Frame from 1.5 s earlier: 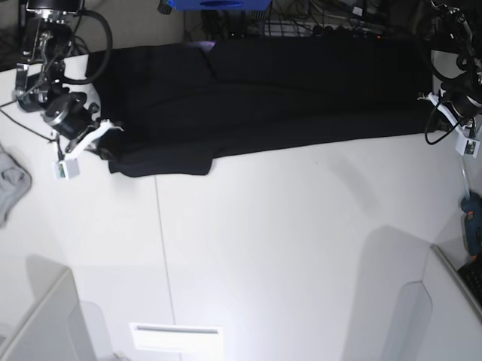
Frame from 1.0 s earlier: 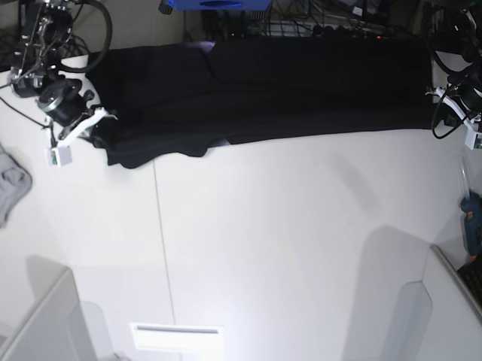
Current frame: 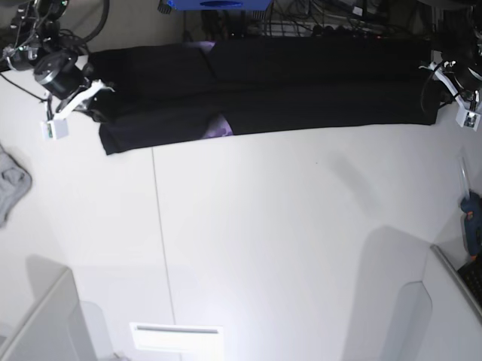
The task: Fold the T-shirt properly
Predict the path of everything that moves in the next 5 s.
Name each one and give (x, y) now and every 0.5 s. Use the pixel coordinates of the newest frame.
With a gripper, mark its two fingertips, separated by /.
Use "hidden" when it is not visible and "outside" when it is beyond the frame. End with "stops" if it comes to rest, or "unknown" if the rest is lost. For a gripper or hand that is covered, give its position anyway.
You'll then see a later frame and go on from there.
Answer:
black T-shirt with orange and purple print: (255, 87) (257, 86) (259, 84) (262, 83) (262, 83) (262, 83) (256, 96) (252, 117) stops
robot's left gripper: (441, 99)/(440, 99) (437, 86)/(435, 85) (437, 81)/(436, 81) (449, 73)/(434, 69) (464, 79)/(442, 76) (434, 74)/(434, 74) (416, 90)/(416, 90) (404, 130)/(404, 130) (428, 146)/(428, 146) (453, 105)/(418, 101) (445, 101)/(415, 101)
robot's right gripper: (106, 126)/(106, 126) (107, 112)/(107, 112) (108, 98)/(107, 98) (112, 100)/(103, 99) (91, 113)/(76, 111) (130, 112)/(130, 112) (127, 122)/(127, 122) (111, 140)/(111, 140) (108, 152)/(108, 152) (117, 148)/(117, 148) (118, 141)/(118, 141)

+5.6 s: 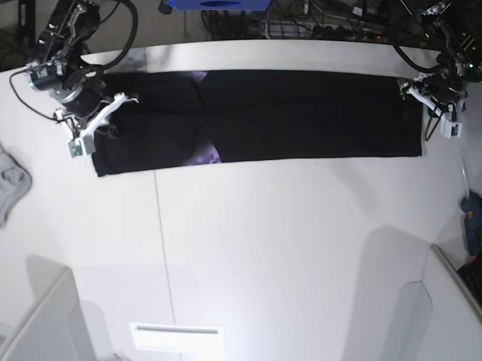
black T-shirt with orange and purple print: (252, 117) (252, 117) (246, 117) (239, 117) (231, 117) (223, 117) (218, 117) (213, 117) stops
robot's left gripper: (426, 114)/(396, 113) (411, 113)/(408, 113) (415, 112)/(412, 112) (392, 114)/(389, 113) (340, 111)/(338, 109) (305, 111)/(302, 110) (281, 119)/(278, 118) (264, 122)/(261, 120) (249, 114)/(246, 112) stops

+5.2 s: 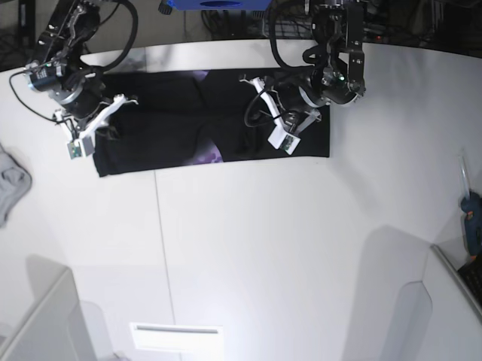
black T-shirt with orange and purple print: (209, 117) (208, 117) (208, 117) (208, 117) (208, 117) (208, 117) (208, 117) (208, 117) (208, 117) (186, 122) (188, 125)
robot's left gripper: (247, 115)/(244, 113) (242, 112)/(239, 111) (249, 119)/(231, 109) (232, 130)/(211, 115) (351, 130)/(351, 130) (379, 109)/(378, 109) (347, 111)/(347, 111) (330, 111)/(330, 111) (324, 111)/(323, 111) (290, 117)/(290, 117) (277, 121)/(277, 121)
robot's right gripper: (117, 142)/(117, 142) (117, 142)/(117, 142) (117, 142)/(117, 142) (115, 150)/(115, 150) (103, 157)/(75, 154) (110, 144)/(86, 139) (114, 135)/(91, 130) (120, 135)/(99, 130) (114, 134)/(112, 133) (99, 144)/(97, 144) (117, 156)/(114, 156)

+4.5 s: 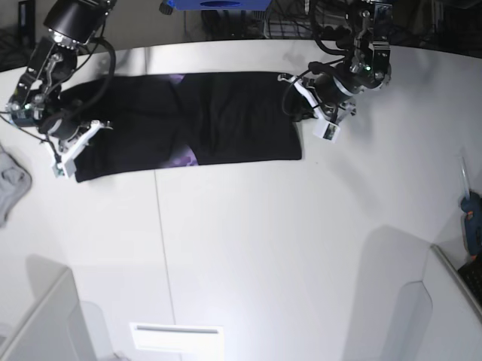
black T-shirt with orange and purple print: (185, 122) (188, 125) (197, 124) (205, 123) (202, 122) (187, 130) (186, 133) (192, 133) (197, 133) stops
robot's left gripper: (288, 117)/(287, 117) (277, 121)/(277, 121) (279, 120)/(278, 120) (278, 119)/(278, 119) (259, 112)/(259, 112) (242, 127)/(242, 127) (233, 129)/(233, 129) (234, 130)/(234, 130) (237, 128)/(237, 128) (237, 128)/(237, 128) (255, 125)/(255, 125)
robot's right gripper: (100, 147)/(98, 147) (118, 155)/(116, 155) (154, 134)/(151, 134) (187, 138)/(185, 138) (177, 153)/(175, 154) (148, 160)/(146, 160) (162, 158)/(160, 158) (176, 155)/(174, 155) (192, 151)/(191, 151) (210, 151)/(208, 151) (210, 151)/(208, 151)

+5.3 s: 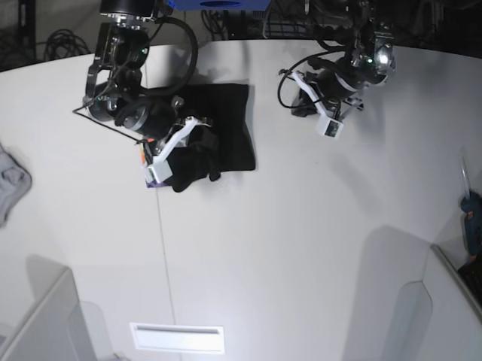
black T-shirt with orange and purple print: (200, 134) (200, 133) (201, 133) (204, 132) (210, 128) (211, 127) (211, 126) (211, 126) (207, 128) (206, 127) (214, 126)
robot's left gripper: (292, 113)/(292, 113) (348, 99)/(348, 99) (371, 101)/(370, 101) (372, 101)/(372, 101) (372, 104)/(372, 104) (349, 115)/(349, 115) (308, 140)/(279, 121) (261, 132)/(235, 119) (243, 140)/(217, 130) (236, 133)/(228, 131) (231, 134)/(227, 132)
robot's right gripper: (210, 153)/(208, 153) (213, 149)/(207, 149) (240, 143)/(223, 144) (269, 139)/(250, 142) (290, 137)/(275, 144) (198, 164)/(198, 164) (166, 166)/(166, 166) (172, 160)/(172, 160) (149, 158)/(149, 158) (148, 156)/(148, 156) (115, 151)/(115, 151)

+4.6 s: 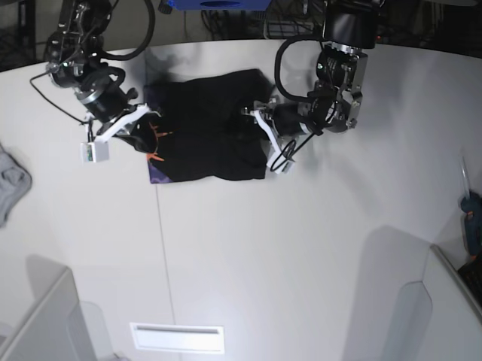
black T-shirt with orange and purple print: (206, 127) (215, 126) (221, 123) (219, 113) (219, 110) (215, 112) (206, 109) (200, 109) (199, 113) stops
robot's left gripper: (236, 134)/(229, 132) (233, 135)/(229, 132) (242, 143)/(239, 138) (239, 142)/(237, 136) (233, 144)/(235, 137) (221, 144)/(223, 138) (204, 140)/(206, 134) (201, 141)/(203, 134) (197, 147)/(200, 140) (197, 148)/(200, 142) (190, 176)/(203, 146)
robot's right gripper: (147, 156)/(147, 156) (114, 151)/(114, 151) (93, 132)/(93, 132) (99, 117)/(99, 117) (101, 105)/(101, 105) (111, 98)/(111, 98) stops

